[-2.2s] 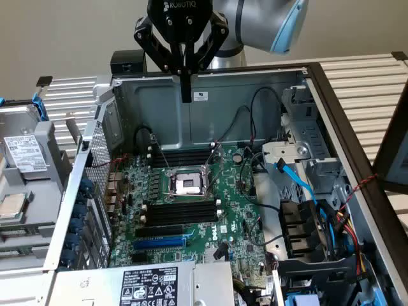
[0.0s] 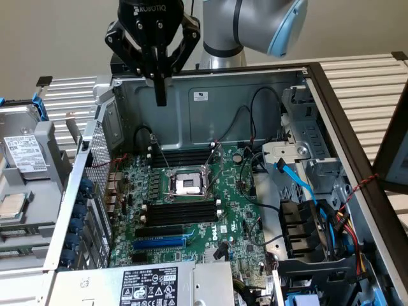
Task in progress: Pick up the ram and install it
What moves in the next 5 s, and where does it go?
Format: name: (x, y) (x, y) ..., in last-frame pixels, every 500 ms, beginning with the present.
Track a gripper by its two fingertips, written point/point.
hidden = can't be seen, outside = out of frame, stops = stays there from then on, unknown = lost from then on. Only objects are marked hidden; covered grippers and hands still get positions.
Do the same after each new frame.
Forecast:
black Robotiq gripper: (159, 106)/(164, 106) (144, 108)/(149, 108) (129, 110)/(133, 110) (112, 113)/(117, 113) (96, 117)/(101, 116) (80, 121)/(85, 120) (65, 126)/(71, 125) (51, 130)/(56, 130) (37, 135)/(42, 134) (22, 140)/(27, 139) (8, 144)/(13, 144)

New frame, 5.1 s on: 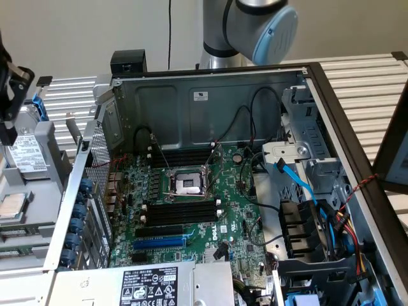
black Robotiq gripper: (5, 145)/(10, 145) (0, 149)/(0, 148) outside outside outside outside outside outside outside outside outside

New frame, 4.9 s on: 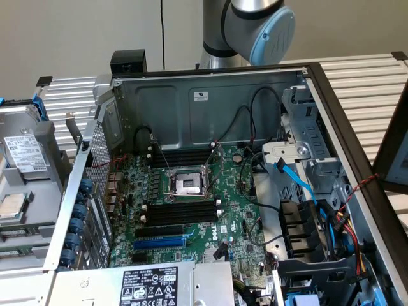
black Robotiq gripper: outside outside outside outside outside outside outside outside (0, 180)/(0, 166) (0, 184)/(1, 169) (0, 188)/(1, 173)

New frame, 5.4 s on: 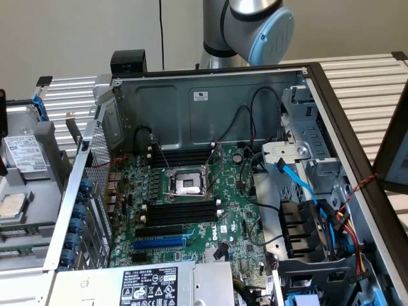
black Robotiq gripper: (0, 192)/(2, 175) (0, 197)/(4, 180) (0, 202)/(6, 185) (0, 204)/(8, 187) (1, 207)/(9, 189) (1, 211)/(10, 194) (1, 225)/(9, 207) (2, 238)/(10, 219) (8, 241)/(16, 222) (13, 244)/(21, 225) (14, 246)/(22, 228)

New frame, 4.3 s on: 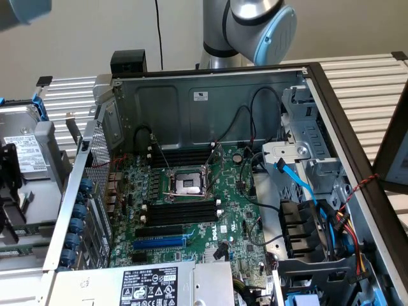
black Robotiq gripper: (12, 244)/(20, 224) (14, 246)/(22, 227) (15, 248)/(23, 229) (17, 250)/(24, 231) (18, 252)/(25, 234) (19, 253)/(26, 235) (21, 254)/(27, 236) (21, 254)/(27, 237) (21, 255)/(27, 237) (22, 255)/(27, 239) (23, 253)/(27, 241)

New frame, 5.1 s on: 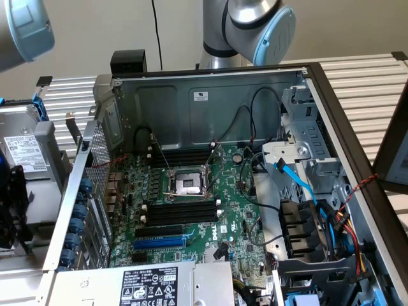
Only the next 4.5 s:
green RAM stick: (11, 252) (11, 252) (11, 251) (11, 251) (11, 249) (11, 249) (11, 247) (9, 241) (7, 235) (5, 229)
black Robotiq gripper: (24, 253)/(27, 241) (24, 252)/(27, 243) (25, 251)/(26, 246) (25, 250)/(26, 247) (25, 249)/(26, 247) (25, 249)/(26, 247) (24, 247)/(24, 244) (19, 241)/(20, 238) (15, 235)/(16, 232) (10, 229)/(12, 226)

